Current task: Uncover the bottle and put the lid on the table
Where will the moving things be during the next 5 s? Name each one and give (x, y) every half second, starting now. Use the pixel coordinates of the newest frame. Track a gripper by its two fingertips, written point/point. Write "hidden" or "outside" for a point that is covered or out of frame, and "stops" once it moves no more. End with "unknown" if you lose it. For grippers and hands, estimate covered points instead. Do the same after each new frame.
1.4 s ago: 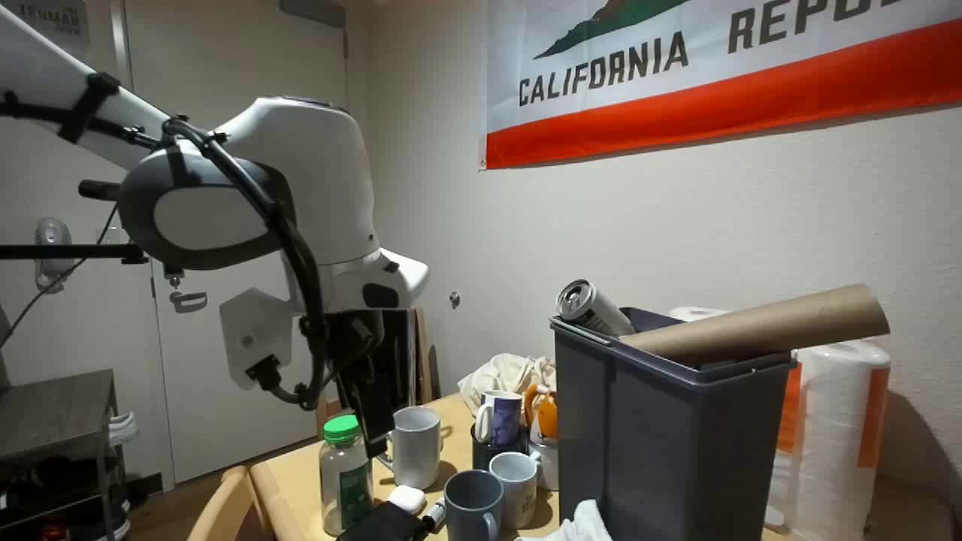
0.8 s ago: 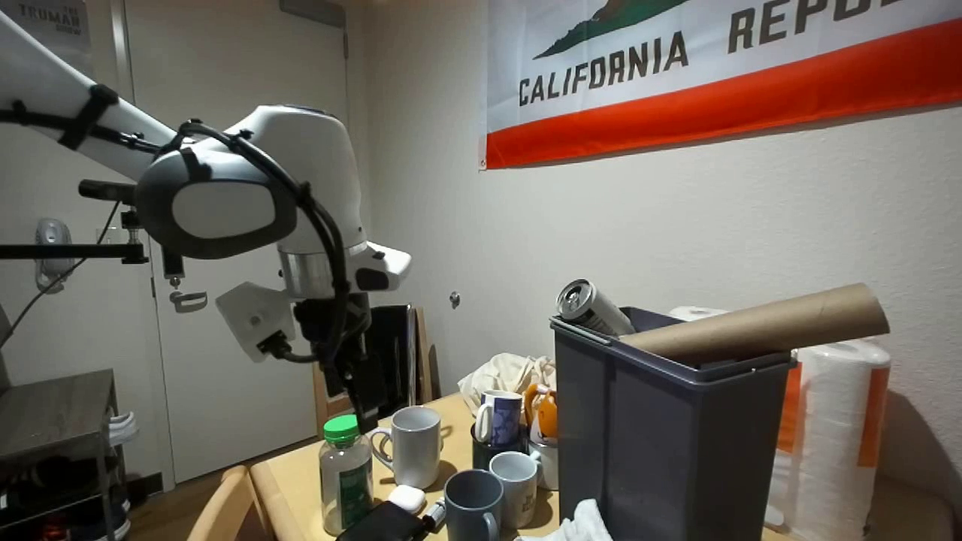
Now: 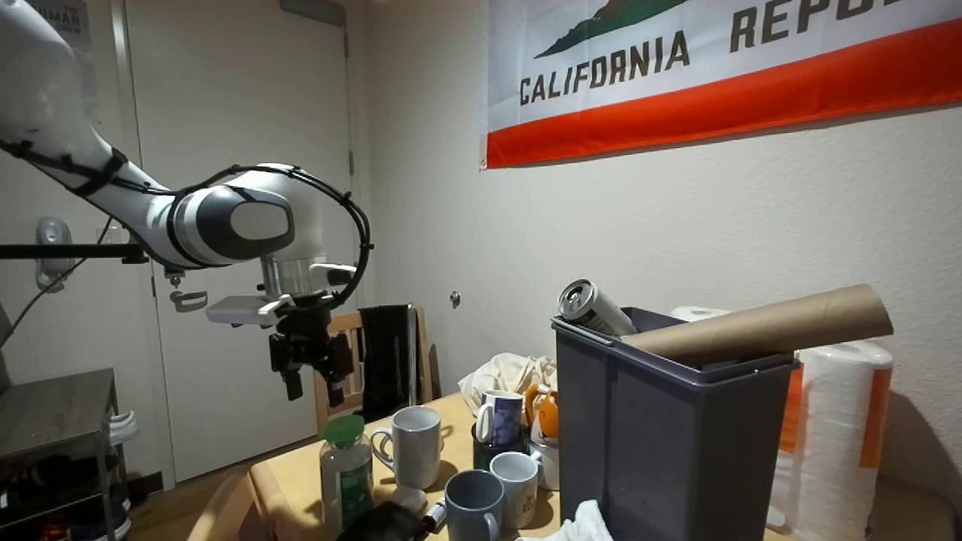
green bottle lid: (344, 430) (344, 430) (342, 430) (341, 429) (340, 426) (342, 411) (333, 402) (319, 417) (313, 447) (317, 470) (319, 475)
gripper: (336, 404)/(298, 397) (356, 412)/(315, 411) (359, 423)/(318, 421) (355, 431)/(323, 429) (356, 429)/(329, 428) (362, 413)/(336, 411) (352, 402)/(326, 398) (336, 420)/(309, 416) (334, 454)/(306, 449) (345, 454)/(305, 447) (367, 396)/(329, 392)

